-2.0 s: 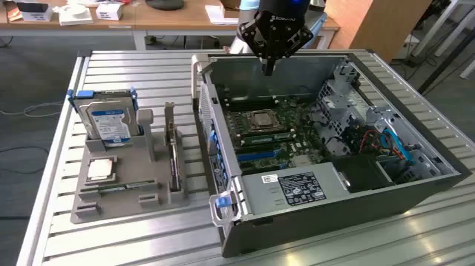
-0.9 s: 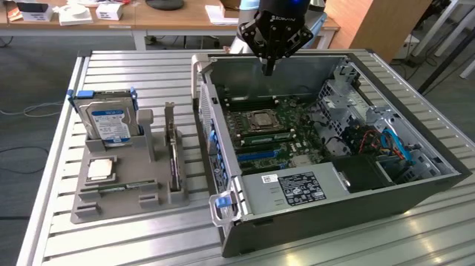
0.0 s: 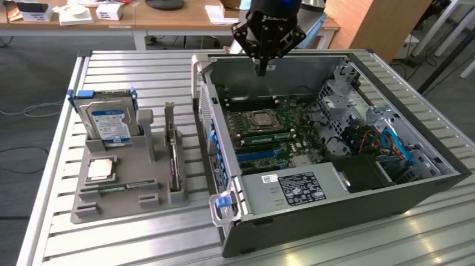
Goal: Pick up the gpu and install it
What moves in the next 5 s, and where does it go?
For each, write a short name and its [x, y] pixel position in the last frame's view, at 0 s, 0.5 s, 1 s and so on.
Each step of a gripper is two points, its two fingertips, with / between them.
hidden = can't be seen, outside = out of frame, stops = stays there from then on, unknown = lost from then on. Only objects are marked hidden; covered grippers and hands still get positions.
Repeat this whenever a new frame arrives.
black robot gripper: [260, 75]/[263, 75] [251, 76]/[255, 76] [242, 76]/[246, 76] [232, 77]/[236, 77] [222, 78]/[226, 78] [212, 78]/[217, 78] [203, 78]/[207, 78] [194, 79]/[198, 79] [184, 79]/[189, 79] [179, 79]/[184, 79] [175, 80]/[180, 80]

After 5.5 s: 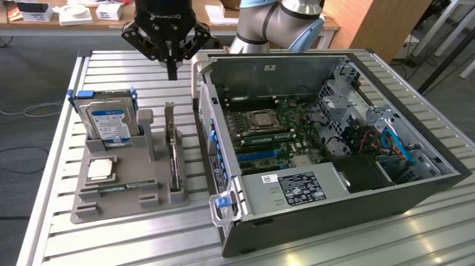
black robot gripper: [170, 80]/[175, 80] [168, 80]/[173, 80] [166, 82]/[171, 82] [165, 83]/[170, 83] [164, 85]/[169, 85] [162, 86]/[167, 86] [161, 87]/[166, 87] stops

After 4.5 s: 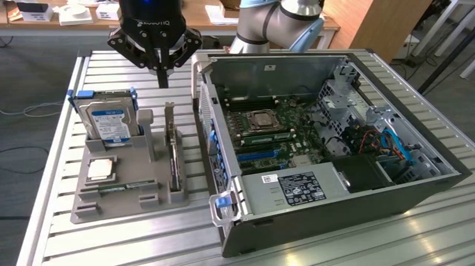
black robot gripper: [161, 88]/[166, 88] [159, 88]/[168, 87] [156, 88]/[170, 87] [154, 88]/[173, 87] [152, 88]/[175, 88] [152, 90]/[175, 90] [153, 95]/[175, 93] [154, 98]/[176, 98] [154, 102]/[176, 102] [154, 106]/[177, 106] [155, 110]/[177, 109]

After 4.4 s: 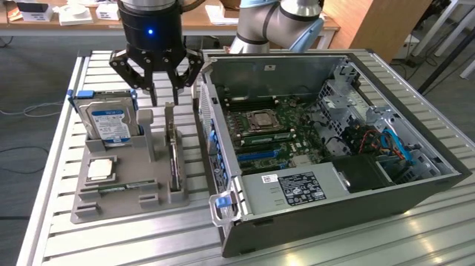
black robot gripper: [154, 106]/[177, 105] [155, 109]/[177, 109] [156, 113]/[177, 112] [156, 117]/[177, 116] [157, 120]/[177, 120] [157, 125]/[178, 124] [157, 127]/[178, 126] [157, 130]/[178, 129] [157, 134]/[178, 133] [157, 137]/[178, 135] [158, 139]/[179, 138]

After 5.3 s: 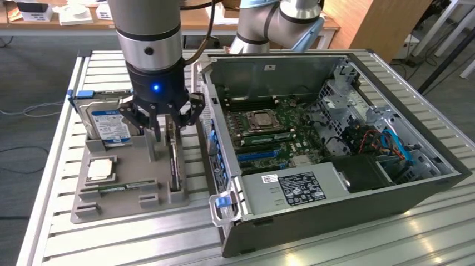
black robot gripper: [158, 141]/[179, 140] [158, 143]/[179, 142] [159, 145]/[179, 144] [159, 147]/[179, 145] [159, 149]/[180, 147] [160, 150]/[180, 149] [160, 151]/[180, 149] [161, 151]/[181, 149] [161, 153]/[181, 152] [161, 156]/[181, 154] [162, 159]/[182, 157]

